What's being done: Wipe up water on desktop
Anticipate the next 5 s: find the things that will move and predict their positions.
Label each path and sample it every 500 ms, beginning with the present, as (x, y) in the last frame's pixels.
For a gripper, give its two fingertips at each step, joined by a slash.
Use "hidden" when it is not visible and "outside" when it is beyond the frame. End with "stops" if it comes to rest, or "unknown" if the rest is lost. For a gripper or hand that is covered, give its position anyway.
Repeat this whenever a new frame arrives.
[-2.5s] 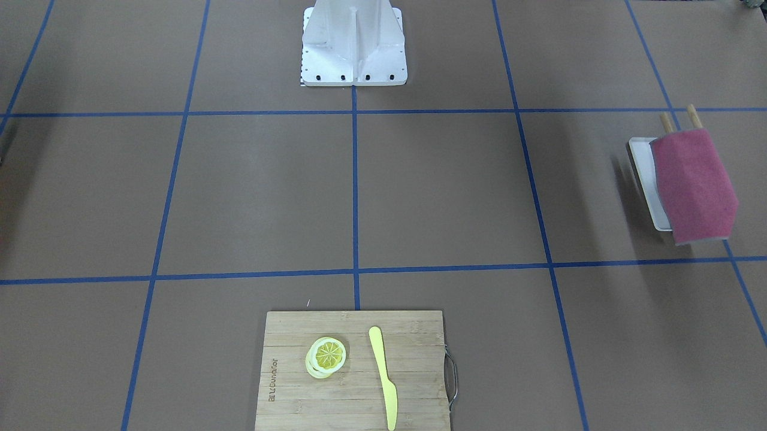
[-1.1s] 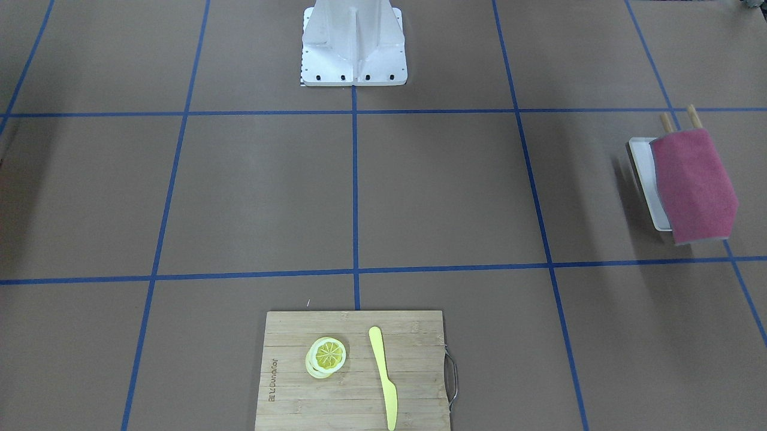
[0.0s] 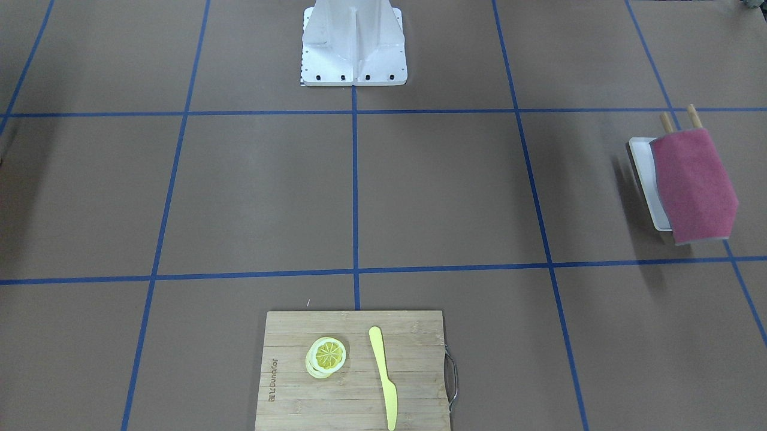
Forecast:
pink and grey cloth: (694, 187) (694, 187) (694, 187) (694, 187) (694, 187) (694, 187) (694, 187) (695, 189) (696, 190) (699, 197) (710, 216)
robot's left gripper: outside outside outside outside/(737, 232) (751, 239)/(722, 234) (742, 231)/(717, 226) (731, 230)/(711, 225) (720, 227)/(714, 225) (717, 226)/(717, 226) (729, 229)/(728, 229) outside

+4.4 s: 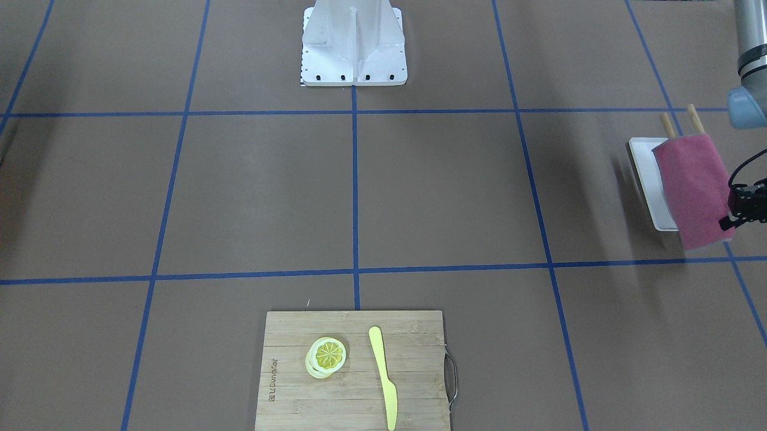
pink and grey cloth: (696, 192) (707, 211) (718, 231) (729, 250) (622, 246) (572, 244) (528, 243) (485, 243) (442, 227) (401, 201) (359, 175)
robot's left gripper: (723, 229)/(722, 229) (758, 226)/(757, 226) outside outside (656, 239)/(655, 239) (585, 235)/(584, 235) (534, 234)/(533, 234) (488, 235)/(488, 235) (421, 219)/(420, 219) (376, 182)/(375, 182) (354, 157)/(353, 157)
robot's right gripper: outside outside outside outside outside (46, 195)/outside (215, 205)/(167, 232) (309, 187)/(264, 212) (345, 172)/(301, 195) (351, 168)/(308, 191) (350, 171)/(314, 191)

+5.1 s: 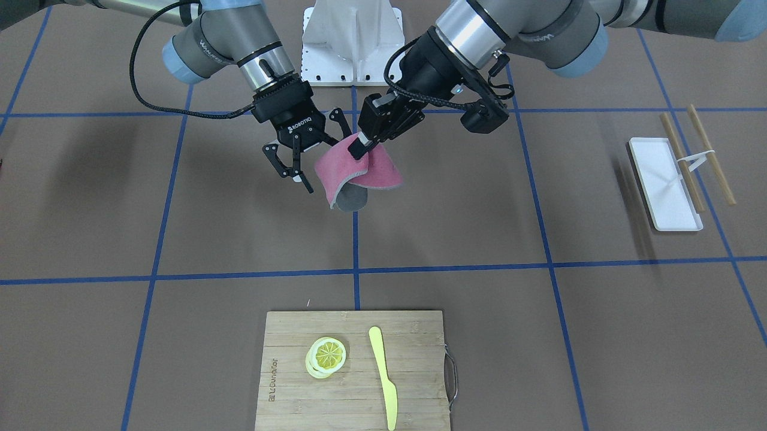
pink and grey cloth: (355, 172) (351, 164) (346, 159) (344, 157) (343, 157) (339, 164) (333, 175) (328, 186) (304, 187) (280, 184) (265, 176)
robot's left gripper: (352, 155)/(352, 155) (341, 140)/(340, 140) (331, 130)/(330, 130) (331, 131)/(330, 131) (334, 134)/(333, 134) (341, 135)/(336, 134) (398, 157)/(366, 151) (507, 180)/(475, 175) (620, 195)/(587, 188) (729, 208)/(687, 195) outside
robot's right gripper: (350, 171)/(314, 191) (351, 170)/(314, 190) (350, 171)/(317, 189) (339, 181)/(333, 184) (337, 181)/(336, 182) (335, 182)/(334, 183) (331, 185)/(331, 185) (324, 190)/(324, 191) (296, 195)/(296, 195) (272, 187)/(271, 187) (254, 183)/(253, 183)

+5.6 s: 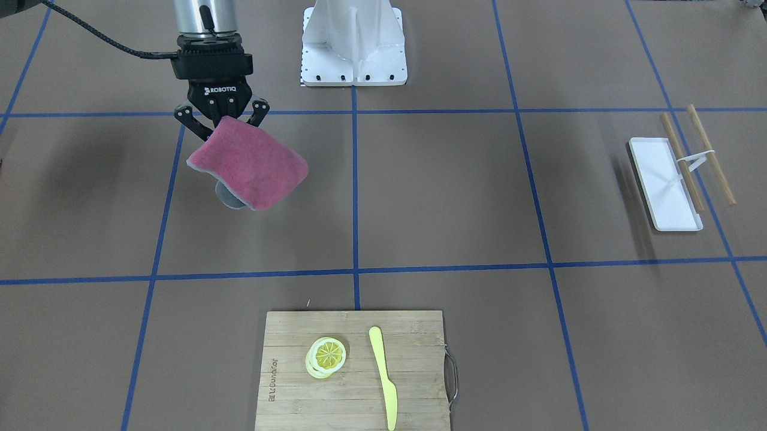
pink and grey cloth: (247, 165) (201, 175) (156, 184) (112, 199) (75, 225) (39, 251) (43, 254) (82, 238) (122, 221) (105, 218) (51, 229)
robot's right gripper: (225, 163)/(224, 163) (173, 158)/(172, 158) (127, 160)/(126, 160) (49, 186)/(48, 186) outside outside (20, 280)/(19, 281) (133, 240)/(133, 240) (140, 211)/(140, 211) (58, 213)/(57, 213) outside

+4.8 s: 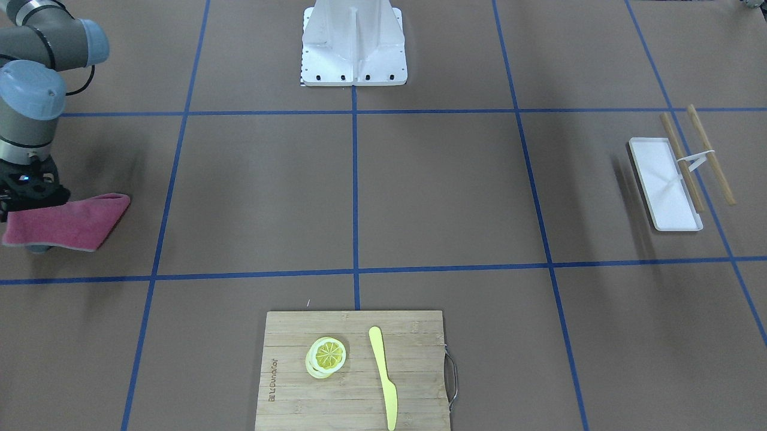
pink and grey cloth: (67, 224) (30, 236) (76, 231) (131, 224) (166, 216) (111, 195) hidden hidden hidden hidden hidden
robot's right gripper: (5, 221)/(5, 221) outside (22, 279)/(21, 279) (137, 249)/(136, 249) (143, 203)/(143, 203) (86, 177)/(85, 177) outside outside outside outside outside

